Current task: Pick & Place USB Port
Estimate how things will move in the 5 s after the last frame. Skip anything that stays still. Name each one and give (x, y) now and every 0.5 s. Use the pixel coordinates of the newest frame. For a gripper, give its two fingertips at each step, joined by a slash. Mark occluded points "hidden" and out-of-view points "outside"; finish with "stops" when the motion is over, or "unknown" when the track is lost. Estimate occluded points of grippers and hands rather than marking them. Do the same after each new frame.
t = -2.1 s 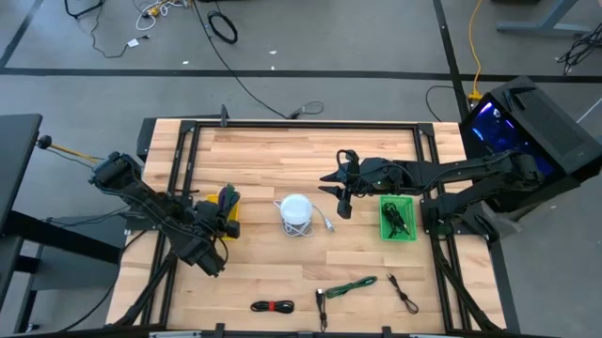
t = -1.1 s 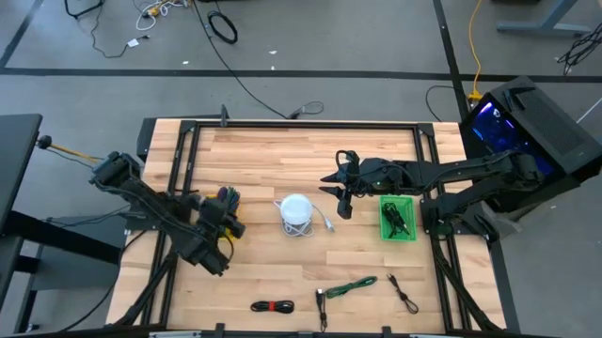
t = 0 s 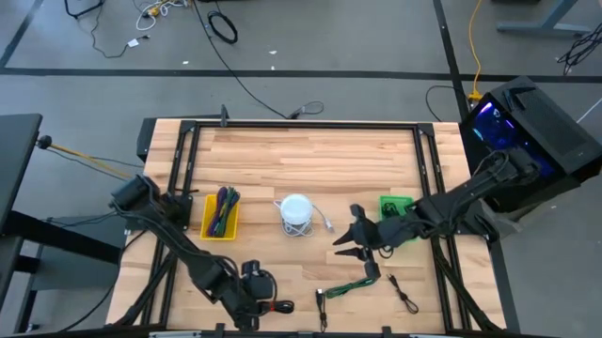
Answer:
black cable with red strap: (272, 306) (273, 305) (281, 289) (294, 261) (309, 224) (302, 203) (305, 196) (310, 194) (319, 187) (337, 180) (371, 190)
robot's left gripper: (268, 293)/(267, 307) (265, 301)/(266, 315) (267, 301)/(268, 304) (291, 269)/(292, 272) (312, 217)/(313, 219) (303, 194)/(304, 197) (305, 193)/(306, 196) (315, 197)/(316, 200) (314, 193)/(316, 198) (305, 190)/(307, 196) (291, 193)/(293, 198)
robot's right gripper: (335, 253)/(333, 245) (335, 254)/(334, 245) (335, 253)/(334, 245) (333, 237)/(333, 229) (322, 224)/(322, 215) (323, 203)/(328, 190) (317, 208)/(321, 189) (315, 196)/(319, 181) (318, 185)/(319, 183) (337, 177)/(338, 175) (367, 184)/(369, 182)

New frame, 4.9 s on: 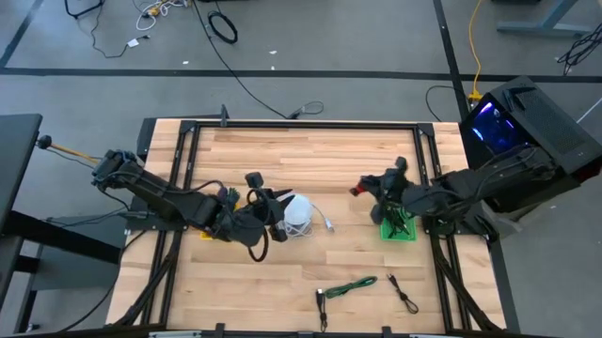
black cable with red strap: (363, 188) (404, 199) (398, 211) (394, 218) (390, 217) stops
robot's left gripper: (292, 190)/(294, 196) (289, 206)/(291, 211) (286, 212)/(287, 217) (285, 212)/(286, 217) (285, 212)/(286, 217) (284, 211)/(285, 217) (283, 214)/(284, 219) (282, 224)/(284, 229) (282, 241)/(284, 246) stops
robot's right gripper: (359, 183)/(360, 181) (398, 195)/(399, 194) (396, 210)/(397, 209) (395, 215)/(396, 214) (392, 207)/(399, 203) (381, 222)/(385, 217) (369, 279)/(370, 274) (393, 300)/(395, 297) (400, 297)/(404, 291) stops

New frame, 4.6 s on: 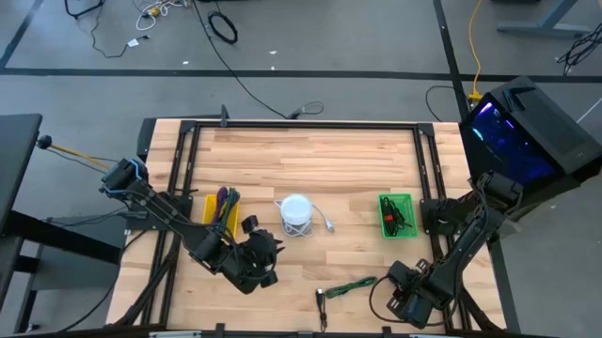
robot's right gripper: (399, 295)/(405, 287) (400, 296)/(406, 288) (398, 290)/(398, 290) (393, 240)/(393, 240) (402, 206)/(402, 206) (400, 205)/(400, 205) (397, 209)/(399, 209) (390, 205)/(399, 202) (350, 245)/(353, 238) (353, 289)/(355, 280) (353, 284)/(355, 275)

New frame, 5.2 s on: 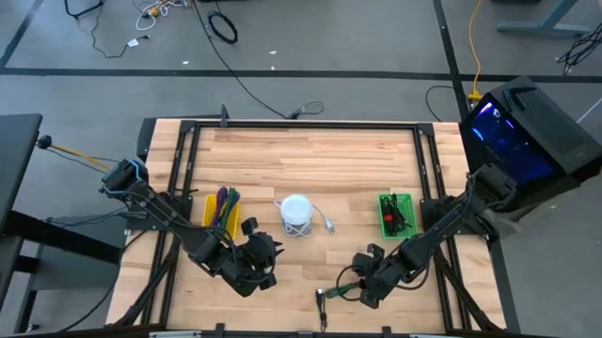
green cable: (350, 286) (346, 283) (341, 279) (338, 262) (336, 243) (334, 243) (331, 240) (327, 237) (317, 240) (306, 244) (302, 244)
robot's left gripper: (282, 244)/(284, 249) (282, 244)/(284, 249) (282, 244)/(284, 249) (292, 249)/(294, 255) (318, 249)/(319, 256) (328, 246)/(327, 253) (328, 245)/(327, 252) (329, 242)/(329, 249) (324, 234)/(324, 234) (313, 236)/(313, 236) (288, 250)/(289, 252)
robot's right gripper: (355, 285)/(356, 276) (355, 289)/(356, 280) (356, 287)/(356, 286) (339, 269)/(339, 269) (338, 247)/(338, 247) (338, 248)/(338, 248) (334, 248)/(334, 248) (327, 244)/(327, 244) (327, 249)/(326, 243) (330, 258)/(330, 257) (331, 267)/(331, 263)

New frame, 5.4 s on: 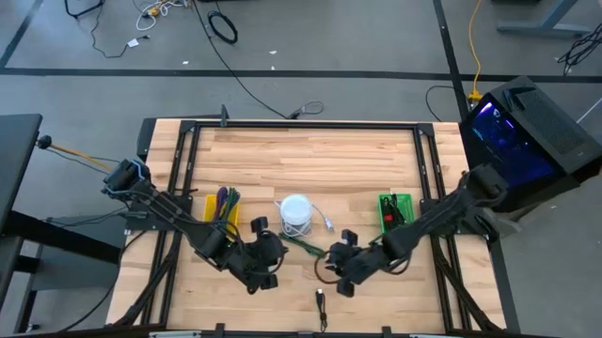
green cable: (302, 244) (303, 244) (306, 244) (312, 243) (313, 244) (312, 249) (299, 257) (261, 249) (229, 224) (223, 210) (223, 209)
robot's left gripper: (287, 250)/(287, 251) (291, 248)/(292, 249) (296, 241)/(297, 250) (303, 237)/(304, 248) (306, 235)/(307, 246) (305, 247)/(306, 249) (304, 261)/(305, 262) (256, 249)/(256, 250) (222, 233)/(223, 234) (215, 215)/(216, 215) (217, 212)/(219, 213)
robot's right gripper: (326, 268)/(326, 263) (316, 268)/(318, 258) (315, 278)/(316, 267) (316, 279)/(316, 268) (316, 281)/(316, 270) stops

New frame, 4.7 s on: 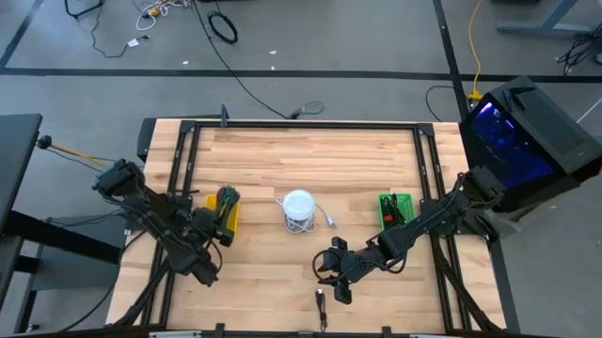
black USB cable with silver plug: (322, 310) (322, 310) (322, 310) (322, 310) (322, 310) (322, 310) (323, 310) (324, 311) (336, 289) (349, 266) (361, 244)
robot's left gripper: (216, 212)/(218, 213) (214, 212)/(220, 214) (216, 208)/(225, 213) (274, 268)/(276, 280) stops
robot's right gripper: (319, 283)/(319, 272) (319, 283)/(319, 272) (318, 281)/(318, 271) (321, 288)/(321, 278) (324, 303)/(325, 293) (317, 304)/(319, 294) (315, 301)/(316, 292) (315, 301)/(316, 291) (313, 301)/(313, 300) (314, 288)/(314, 288) (347, 234)/(347, 233)

